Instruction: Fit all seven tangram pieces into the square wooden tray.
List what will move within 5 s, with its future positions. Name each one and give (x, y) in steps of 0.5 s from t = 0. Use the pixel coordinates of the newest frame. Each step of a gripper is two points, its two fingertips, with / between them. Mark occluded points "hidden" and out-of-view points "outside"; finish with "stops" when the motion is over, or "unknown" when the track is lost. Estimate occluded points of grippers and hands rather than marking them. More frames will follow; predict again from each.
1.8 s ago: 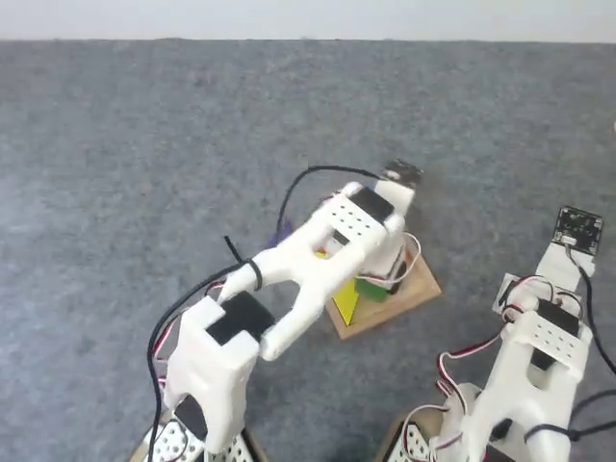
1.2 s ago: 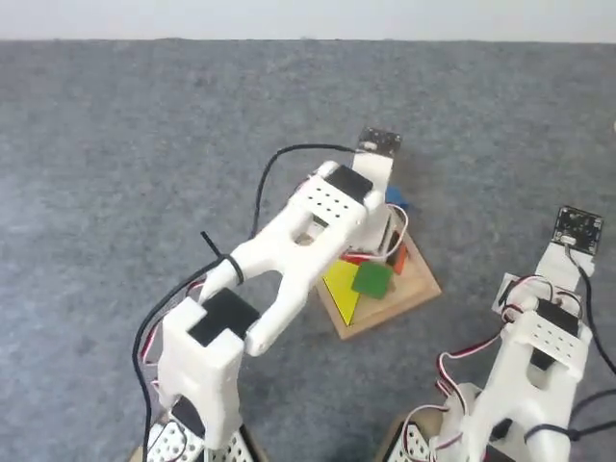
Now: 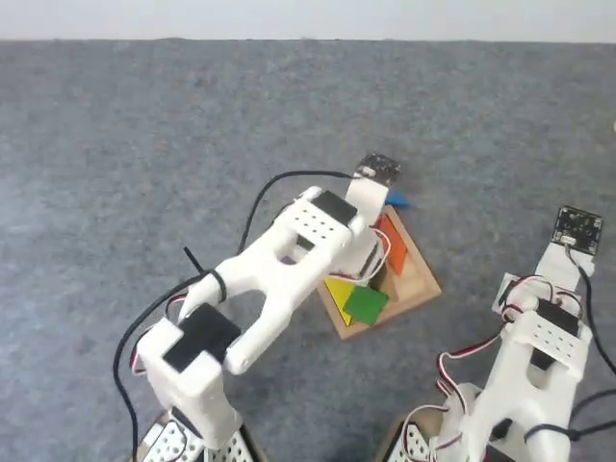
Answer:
left gripper: (350, 273)/(371, 284) (351, 270)/(374, 285) (345, 255)/(371, 271) (346, 257)/(372, 275) (333, 245)/(366, 265) (326, 251)/(356, 269) (206, 218)/(243, 217) (157, 222)/(196, 213) stops
right gripper: (520, 312)/(539, 318) (520, 312)/(539, 318) (520, 312)/(539, 318) (520, 312)/(539, 318) (519, 311)/(538, 317) (510, 307)/(530, 311) (435, 296)/(454, 291) (385, 304)/(401, 292) (380, 299)/(396, 287) (385, 304)/(401, 292) (391, 312)/(406, 299)

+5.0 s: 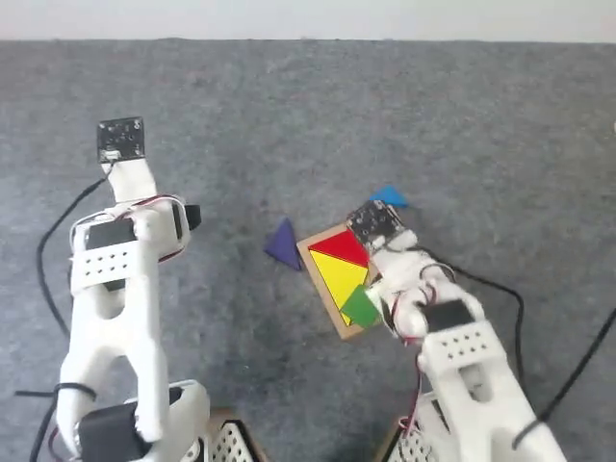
green square piece: (363, 306) (363, 306) (360, 288) (364, 281) (367, 280) (367, 280) (361, 284) (370, 294) stops
right gripper: (391, 312)/(406, 299) (383, 320)/(398, 307) (376, 309)/(389, 296) (381, 300)/(395, 287) (401, 302)/(416, 290) (402, 305)/(418, 294) (387, 291)/(401, 280) (381, 277)/(395, 266) (379, 287)/(393, 276) (378, 304)/(391, 292) (378, 314)/(391, 302)

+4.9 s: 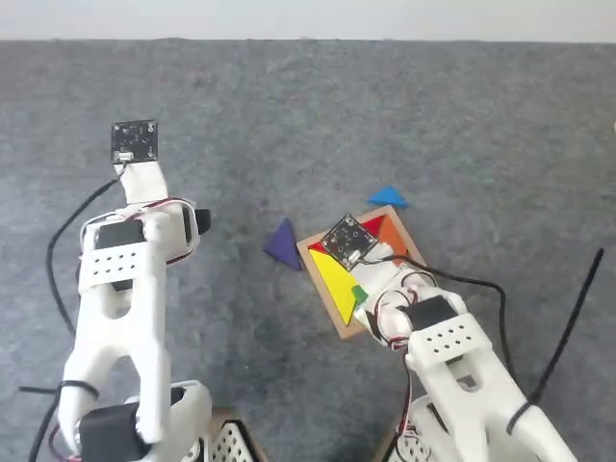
green square piece: (372, 295) (379, 284) (379, 281) (383, 285) (380, 287) stops
left gripper: (167, 227)/(206, 221) (167, 227)/(206, 221) (167, 227)/(206, 221) (167, 228)/(207, 223) (170, 229)/(209, 224) (171, 229)/(211, 224) (173, 229)/(213, 225) (176, 229)/(216, 226) (177, 229)/(217, 226) (183, 230)/(223, 228) (185, 230)/(224, 229)
right gripper: (376, 317)/(390, 304) (383, 304)/(397, 292) (381, 305)/(393, 291) (389, 300)/(402, 287) (400, 285)/(415, 274) (405, 275)/(421, 265) (405, 248)/(422, 239) (401, 210)/(419, 201) (387, 201)/(406, 192) (373, 209)/(391, 198) (373, 210)/(390, 199)

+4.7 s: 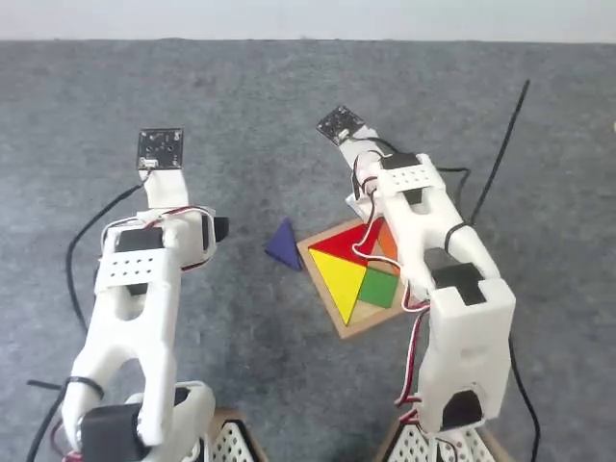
small blue triangle: hidden hidden hidden hidden hidden (446, 199) (445, 197) (448, 196) (419, 214) (389, 292) (362, 301)
right gripper: (370, 212)/(387, 200) (375, 209)/(392, 198) (393, 204)/(409, 195) (443, 194)/(461, 189) (437, 192)/(459, 189) (433, 188)/(460, 194) (433, 189)/(458, 194) (434, 190)/(456, 193) (403, 206)/(427, 206) (374, 284)/(397, 282) (357, 287)/(377, 293)

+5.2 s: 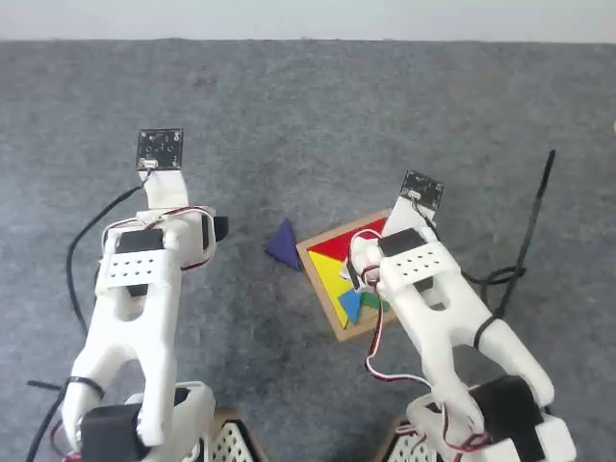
small blue triangle: (351, 305) (351, 307) (350, 310) (349, 312) (351, 312) (353, 310) (378, 306) (405, 309) (405, 309) (406, 309) (407, 303)
left gripper: (185, 230)/(224, 229) (218, 257)/(251, 264) (251, 283)/(278, 299) (284, 310)/(304, 334) (308, 306)/(326, 329) (318, 301)/(335, 324) (330, 297)/(347, 316) (348, 295)/(363, 315) (374, 294)/(387, 315) (383, 297)/(394, 319) (380, 294)/(392, 313)
right gripper: (350, 288)/(369, 297) (397, 295)/(417, 302) (445, 303)/(465, 306) (492, 310)/(513, 311) (494, 311)/(515, 312) (495, 311)/(516, 313) (495, 311)/(516, 313) (492, 310)/(514, 312) (494, 310)/(515, 312) (500, 310)/(522, 314) (500, 310)/(522, 314)

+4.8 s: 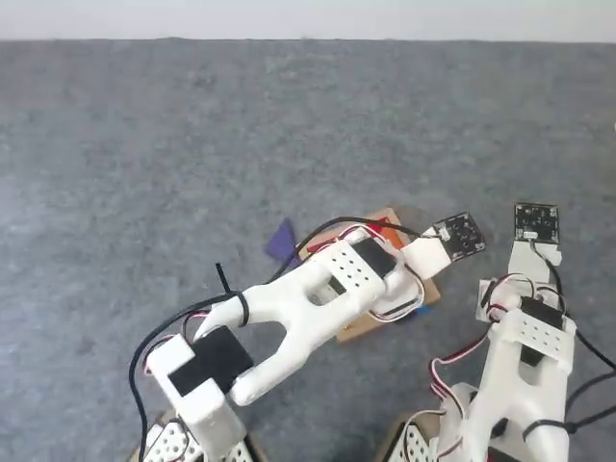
small blue triangle: (407, 308) (406, 295) (405, 297) (403, 299) (401, 300) (403, 300) (401, 302) (398, 303) (398, 303) hidden hidden
left gripper: (385, 297)/(397, 319) (372, 288)/(386, 305) (379, 272)/(394, 288) (374, 283)/(388, 299) (369, 294)/(382, 311) (376, 281)/(390, 298) (378, 277)/(392, 294) (354, 279)/(369, 297) (264, 252)/(296, 267) (196, 243)/(235, 246) (196, 241)/(234, 245)
right gripper: (500, 310)/(522, 314) (500, 310)/(522, 314) (500, 310)/(522, 314) (500, 310)/(522, 314) (500, 310)/(522, 314) (500, 310)/(522, 314) (499, 309)/(521, 313) (496, 309)/(517, 312) (458, 292)/(478, 287) (380, 315)/(395, 300) (387, 315)/(400, 301)

